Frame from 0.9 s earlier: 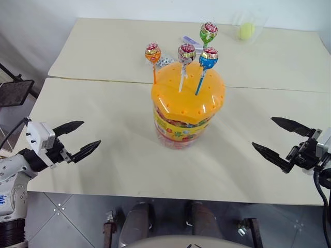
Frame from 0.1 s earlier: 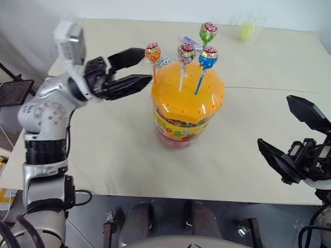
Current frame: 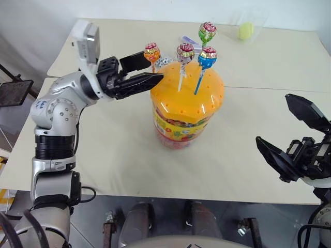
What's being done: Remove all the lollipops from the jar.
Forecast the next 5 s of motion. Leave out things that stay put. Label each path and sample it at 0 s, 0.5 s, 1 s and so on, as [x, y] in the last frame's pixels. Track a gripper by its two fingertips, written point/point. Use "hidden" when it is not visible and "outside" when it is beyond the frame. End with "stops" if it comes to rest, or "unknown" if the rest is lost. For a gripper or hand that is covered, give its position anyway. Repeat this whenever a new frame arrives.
orange lollipop: [152, 59] [118, 96] [84, 133] [82, 142] [80, 145] [80, 143] [81, 141] [76, 144] [79, 141] [76, 144] [74, 144]
brown lollipop with white stick: [184, 63] [186, 64] [187, 66] [190, 65] [181, 63] [184, 60] [190, 57] [102, 74] [108, 147] [120, 158] [120, 164]
blue lollipop: [205, 66] [206, 67] [207, 69] [211, 68] [202, 66] [204, 66] [210, 67] [201, 66] [207, 66] [202, 67] [198, 69]
green lollipop: [206, 40] [206, 41] [206, 42] [211, 43] [200, 40] [202, 40] [208, 40] [199, 40] [204, 40] [200, 40] [198, 38]
left gripper: [157, 54]/[164, 75] [123, 93]/[127, 104] [88, 132]/[89, 133] [77, 116]/[84, 123] [148, 81]/[149, 97] [176, 74]/[176, 86] [188, 75]/[189, 79] [107, 87]/[108, 89] [101, 140]/[104, 144] [92, 90]/[97, 108] [88, 73]/[92, 101]
right gripper: [285, 95]/[256, 137] [257, 107]/[241, 150] [229, 119]/[227, 162] [252, 109]/[241, 150] [297, 88]/[265, 133] [297, 90]/[263, 135] [287, 98]/[255, 141] [240, 127]/[233, 173] [228, 114]/[224, 151] [193, 73]/[185, 113] [182, 81]/[180, 86]

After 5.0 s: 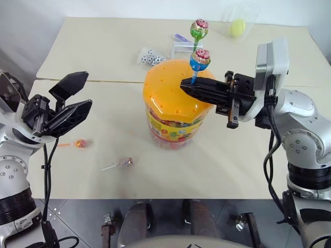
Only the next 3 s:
brown lollipop with white stick: [120, 164] [124, 167] [119, 169] [121, 168] [119, 169] [122, 168] [117, 170]
blue lollipop: [198, 69] [280, 101] [271, 144] [272, 154] [269, 153] [274, 156] [267, 150]
green lollipop: [198, 38] [204, 38] [190, 38] [195, 38] [194, 35] [264, 38] [288, 113]
left gripper: [88, 73]/[92, 101] [108, 98]/[112, 133] [116, 101]/[120, 136] [82, 76]/[87, 100] [94, 79]/[99, 104] [113, 84]/[116, 116] [130, 113]/[129, 146]
right gripper: [182, 81]/[180, 86] [270, 110]/[270, 112] [273, 142]/[267, 149] [233, 57]/[225, 83] [190, 51]/[187, 59] [247, 52]/[246, 55] [287, 117]/[283, 121]

